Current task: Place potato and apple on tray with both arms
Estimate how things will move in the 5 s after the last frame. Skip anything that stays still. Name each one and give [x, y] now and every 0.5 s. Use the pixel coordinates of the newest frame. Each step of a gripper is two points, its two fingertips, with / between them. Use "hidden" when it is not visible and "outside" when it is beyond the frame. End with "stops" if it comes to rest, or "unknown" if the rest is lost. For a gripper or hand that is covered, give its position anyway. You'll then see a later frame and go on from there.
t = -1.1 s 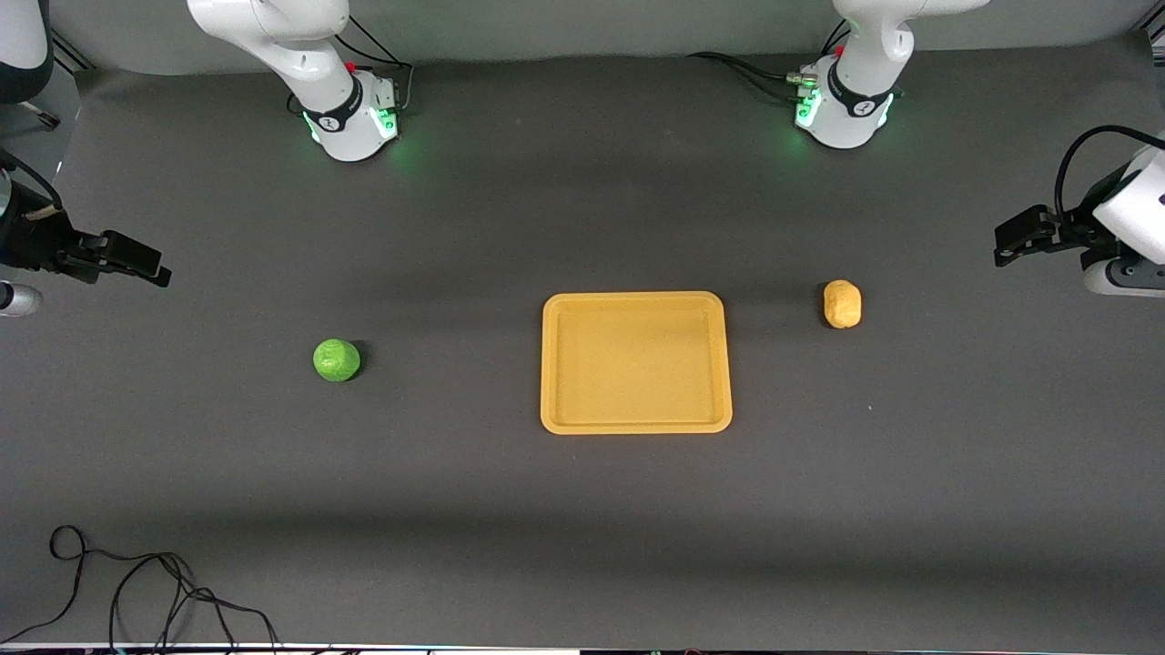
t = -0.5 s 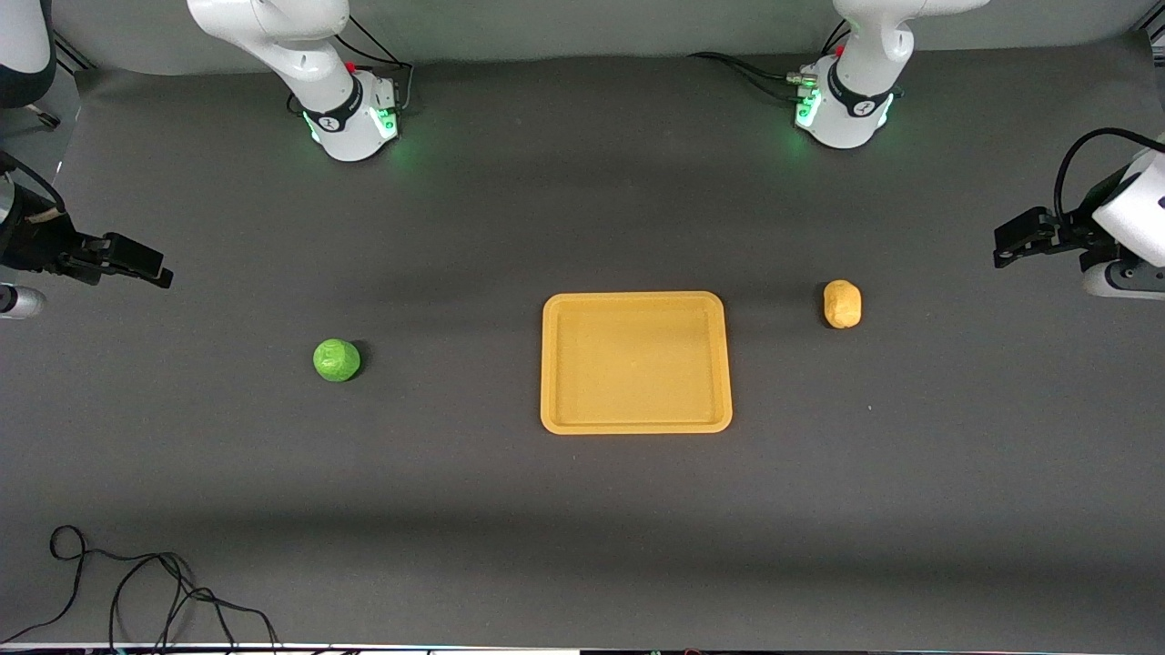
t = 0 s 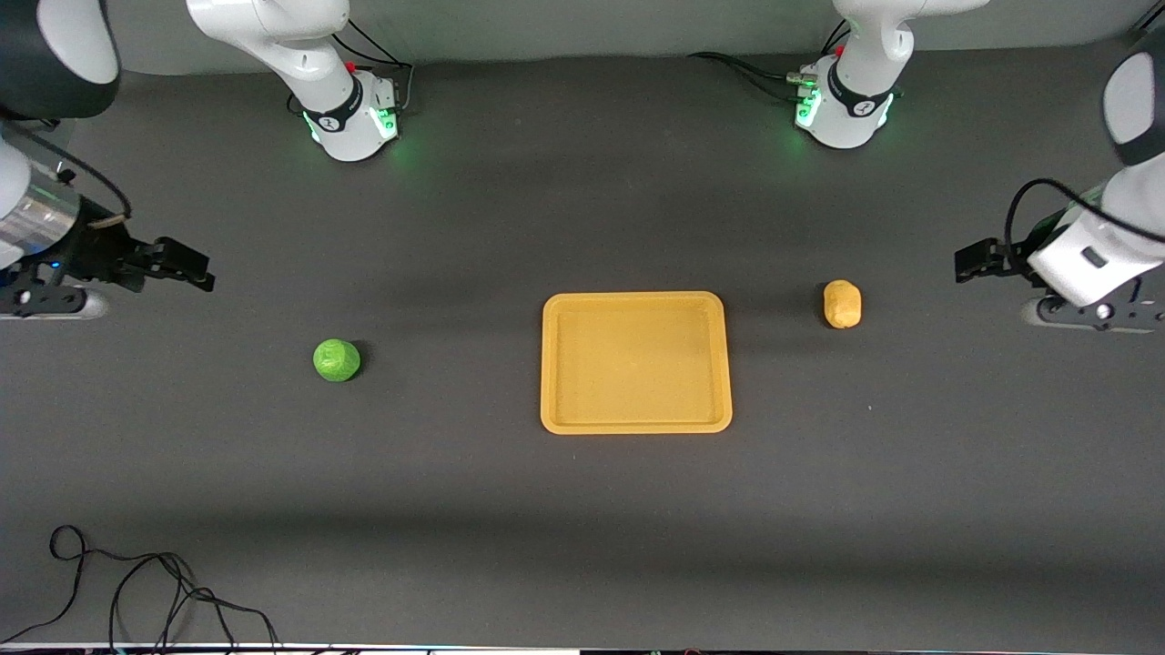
green apple: [337, 360] [337, 360] [337, 360] [337, 360] [333, 359] [310, 355] [306, 341] [303, 327] [322, 332] [378, 342] [521, 323]
yellow potato: [841, 304] [841, 304] [841, 304] [841, 304] [846, 300] hidden hidden hidden hidden [701, 360] [701, 360]
robot's left gripper: [960, 276]/[1029, 280] [887, 268]/[938, 272] [843, 287]/[887, 292] [824, 304]/[860, 307] [823, 311]/[853, 312] [703, 339]/[734, 336] [686, 353]/[716, 350] [689, 360]/[718, 357] [684, 361]/[723, 358] [719, 349]/[773, 344] [906, 287]/[974, 282]
robot's right gripper: [147, 285]/[211, 285] [179, 292]/[240, 288] [270, 358]/[321, 354] [307, 377]/[353, 373] [320, 364]/[358, 360] [298, 360]/[333, 357] [214, 331]/[258, 326] [250, 329]/[297, 324] [299, 334]/[345, 332] [348, 349]/[393, 349] [496, 328]/[539, 334]

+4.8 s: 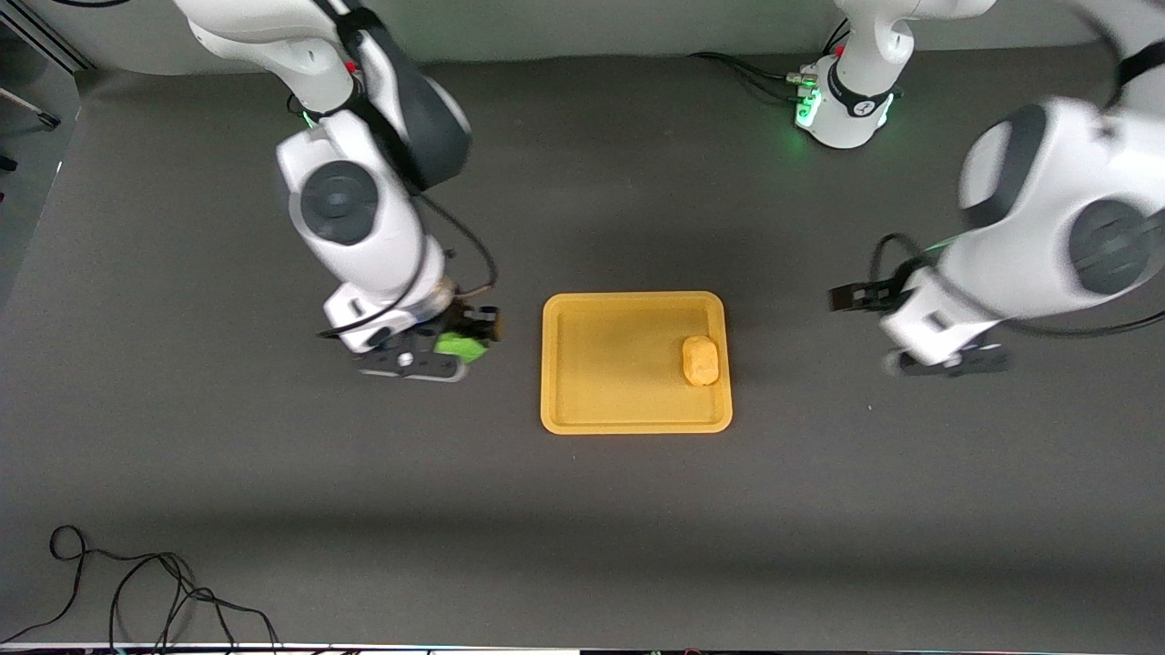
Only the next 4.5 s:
green apple: [464, 337] [612, 301] [624, 318] [625, 340] [626, 361] stops
robot's left gripper: [834, 306]/[897, 303] [962, 266]/[1038, 261] [1040, 239]/[1120, 237] [1000, 254]/[1076, 253] [986, 252]/[1061, 252] [989, 262]/[1064, 262] [1000, 276]/[1078, 276] stops
robot's right gripper: [436, 338]/[480, 342] [591, 308]/[632, 317] [608, 350]/[643, 358] [609, 358]/[647, 367] [603, 342]/[654, 355] [504, 309]/[568, 323] [255, 318]/[328, 321] [86, 302]/[159, 300] [70, 291]/[144, 290] [66, 288]/[140, 287]

